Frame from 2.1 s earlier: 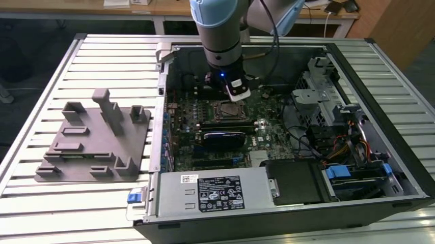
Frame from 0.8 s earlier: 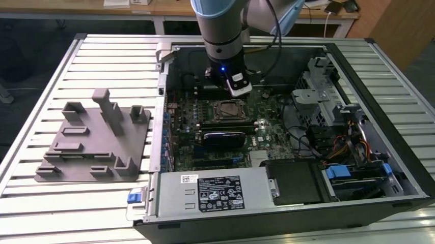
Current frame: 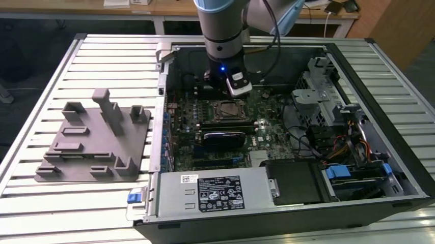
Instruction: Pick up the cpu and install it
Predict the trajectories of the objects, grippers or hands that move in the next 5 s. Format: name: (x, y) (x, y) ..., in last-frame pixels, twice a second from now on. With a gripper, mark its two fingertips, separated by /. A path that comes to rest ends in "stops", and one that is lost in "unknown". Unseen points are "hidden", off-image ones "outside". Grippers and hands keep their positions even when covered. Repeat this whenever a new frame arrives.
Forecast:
gripper: (231, 101)/(231, 100) (230, 104)/(230, 104) (230, 106)/(230, 106) (230, 107)/(230, 107) stops

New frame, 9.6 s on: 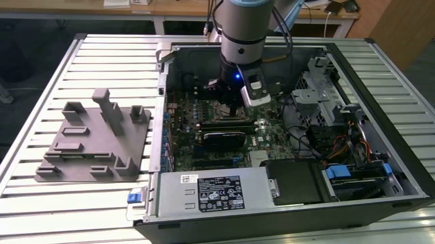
gripper: (233, 116)/(232, 116) (232, 116)/(232, 116) (230, 117)/(230, 117) (227, 119)/(227, 119) (226, 120)/(226, 120) (225, 121)/(225, 121) (223, 122)/(223, 122) (222, 122)/(222, 122) (221, 123)/(221, 123) stops

